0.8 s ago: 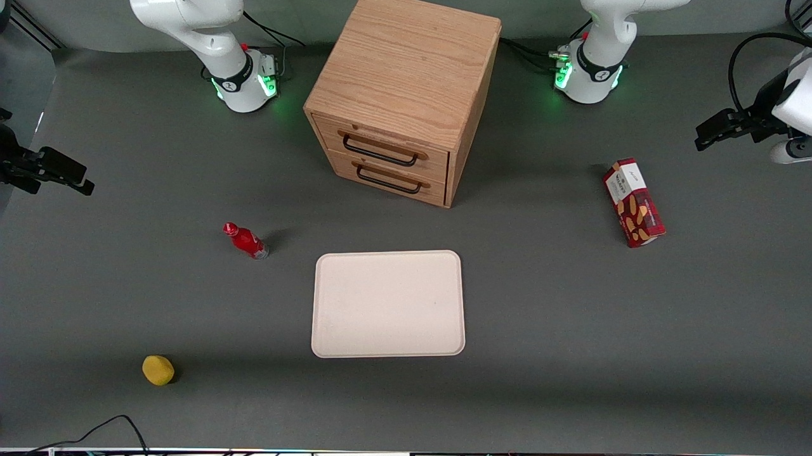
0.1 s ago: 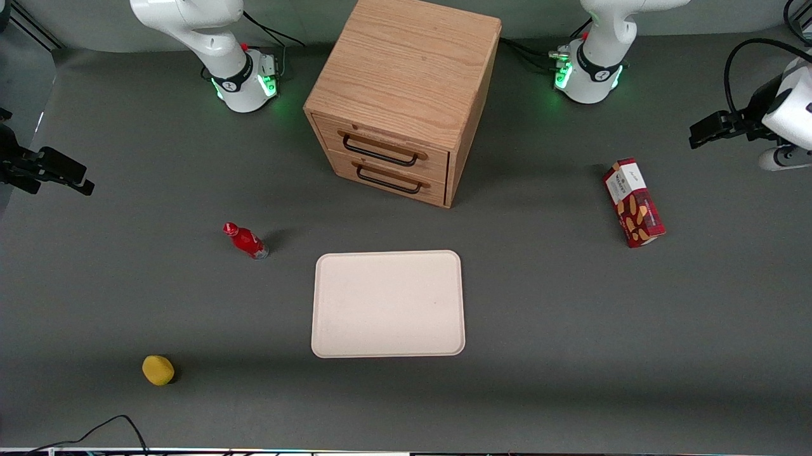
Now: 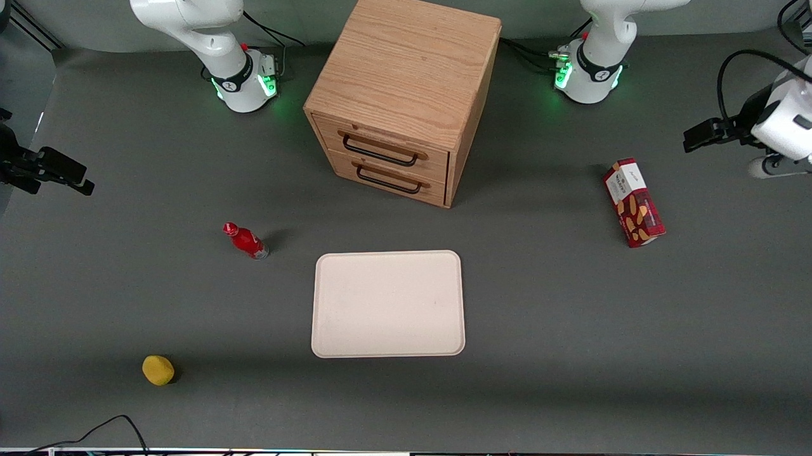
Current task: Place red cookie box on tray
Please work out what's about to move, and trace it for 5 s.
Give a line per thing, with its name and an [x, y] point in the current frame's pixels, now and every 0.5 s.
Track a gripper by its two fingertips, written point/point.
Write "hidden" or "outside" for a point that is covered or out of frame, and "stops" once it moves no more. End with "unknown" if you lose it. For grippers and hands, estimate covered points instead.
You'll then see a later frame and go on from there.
red cookie box: [633, 203] [633, 203] [633, 203] [633, 203] [633, 203] [632, 195] [648, 161] [622, 160] [537, 211] [458, 249] [449, 265]
gripper: [688, 147]/[739, 140] [666, 185]/[709, 178] [647, 203]/[682, 195] [629, 214]/[661, 206] [623, 213]/[649, 207] [628, 209]/[636, 207] [639, 172]/[649, 170] [647, 160]/[658, 158] [526, 230]/[534, 224] [458, 263]/[466, 257] [441, 288]/[449, 285]

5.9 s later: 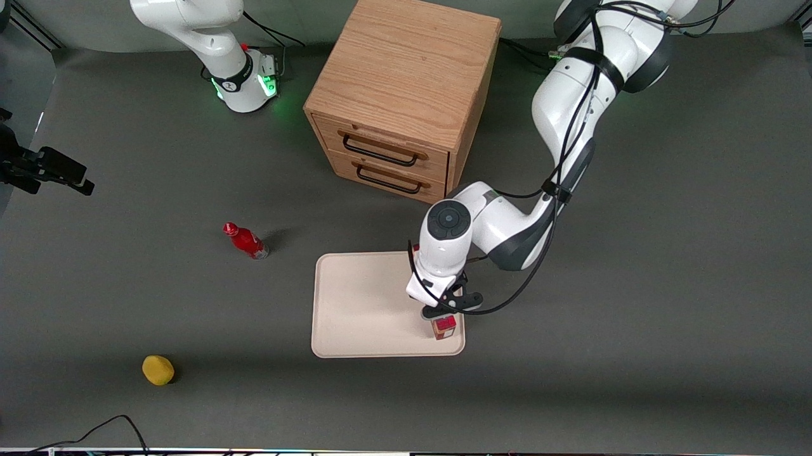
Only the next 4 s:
gripper: [430, 300]/[438, 298] [439, 308]/[447, 306] [438, 307]/[446, 305] [436, 305]/[445, 303] [423, 306]/[455, 297] [446, 295]/[484, 286] [501, 249]/[545, 244] [600, 205]/[649, 204] [689, 173]/[742, 177]

